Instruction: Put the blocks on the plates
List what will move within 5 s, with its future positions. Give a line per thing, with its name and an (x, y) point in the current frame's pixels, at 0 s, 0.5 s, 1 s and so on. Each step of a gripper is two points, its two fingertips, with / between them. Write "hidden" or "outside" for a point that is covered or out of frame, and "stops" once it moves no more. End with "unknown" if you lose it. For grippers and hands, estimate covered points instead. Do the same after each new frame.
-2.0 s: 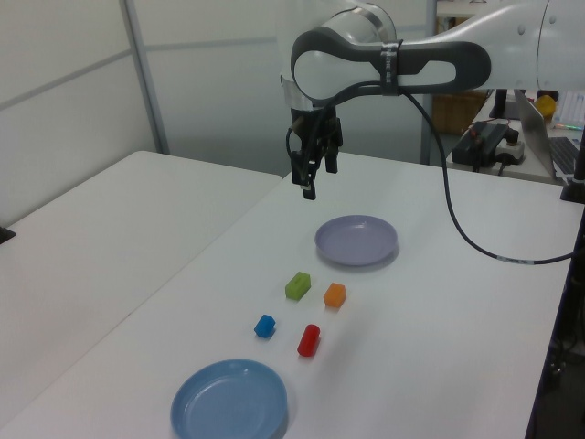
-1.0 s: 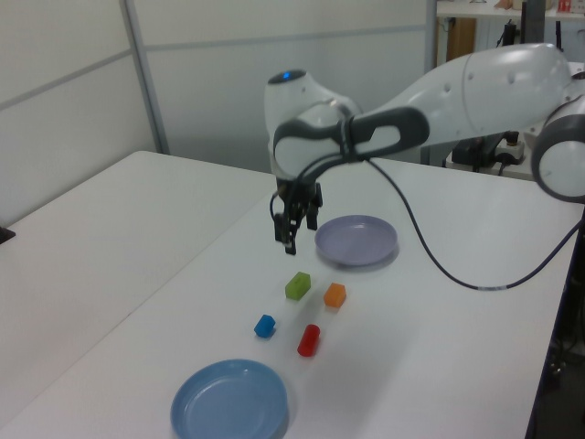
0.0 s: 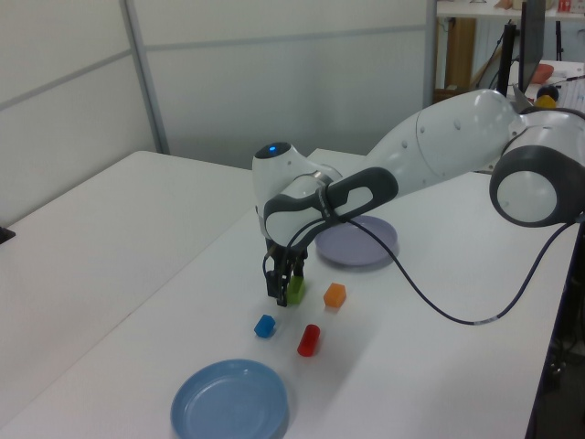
green block: (294, 290) (292, 282) (272, 297) (234, 359) (230, 391) (236, 400) stops
gripper: (299, 279)/(284, 304) (296, 279)/(283, 296) (274, 274)/(260, 291) (237, 347)/(220, 374) (233, 379)/(216, 409) (232, 357)/(207, 398) (279, 280)/(255, 307) (320, 278)/(304, 305) (335, 276)/(321, 302) (343, 281)/(331, 302) (340, 282)/(332, 297)

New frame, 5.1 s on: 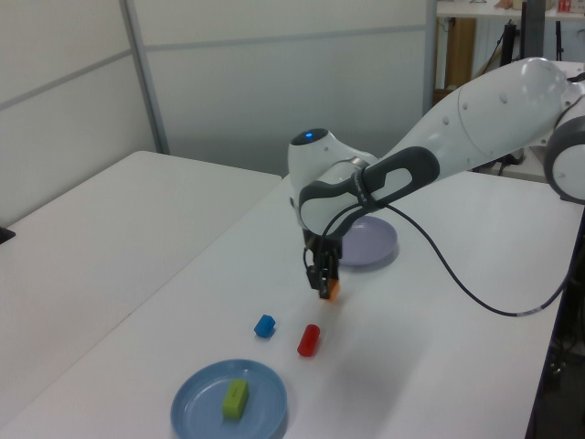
orange block: (329, 290) (272, 330) (253, 395) (253, 409) stops
blue block: (265, 327) (265, 327) hidden hidden (265, 327) (265, 327) (266, 325) (275, 308) (311, 243) (347, 229) (350, 239)
gripper: (336, 281)/(328, 297) (275, 315)/(265, 335) (257, 388)/(248, 414) (254, 375)/(239, 416) (277, 304)/(255, 337) (279, 318)/(258, 347) (264, 319)/(250, 337) (270, 305)/(260, 316) (307, 240)/(297, 248) (349, 223)/(340, 230) (349, 233)/(339, 241)

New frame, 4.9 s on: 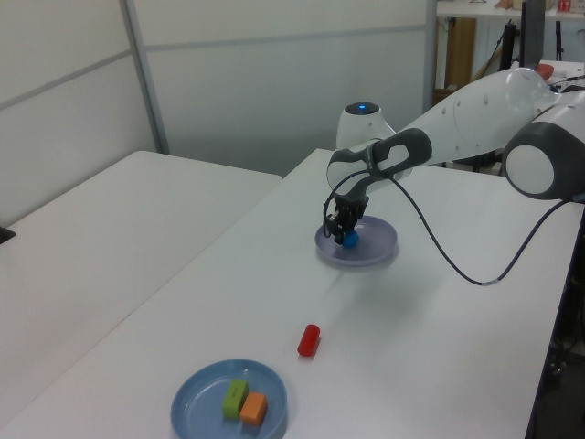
red cylinder block: (309, 340) (309, 340) (309, 340) (311, 341) (315, 342) (317, 342) (312, 323) (305, 278) (365, 229) (369, 236) (367, 243)
gripper: (349, 234)/(340, 242) (339, 223)/(320, 237) (317, 287)/(300, 310) (313, 313)/(299, 341) (310, 322)/(300, 353) (321, 325)/(317, 358) (324, 331)/(322, 354) (316, 276)/(310, 296) (373, 224)/(364, 240) (380, 232)/(371, 248) (371, 226)/(358, 246)

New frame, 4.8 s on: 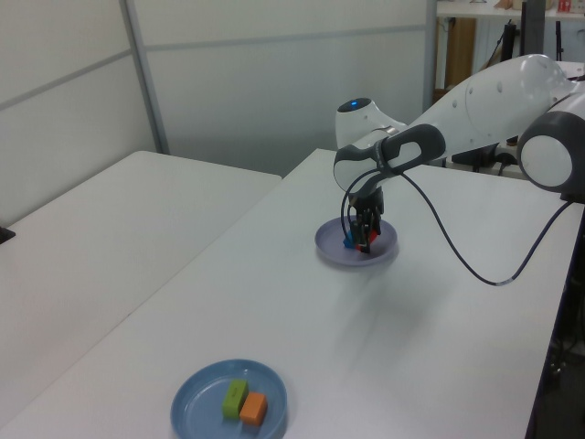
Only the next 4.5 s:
red cylinder block: (367, 240) (367, 248) (372, 248) stops
gripper: (377, 234)/(367, 250) (355, 218)/(338, 238) (318, 234)/(294, 257) (330, 212)/(303, 238) (341, 193)/(314, 218) (340, 189)/(312, 213) (335, 175)/(309, 198) (333, 175)/(306, 198) (332, 176)/(306, 199) (336, 180)/(310, 203)

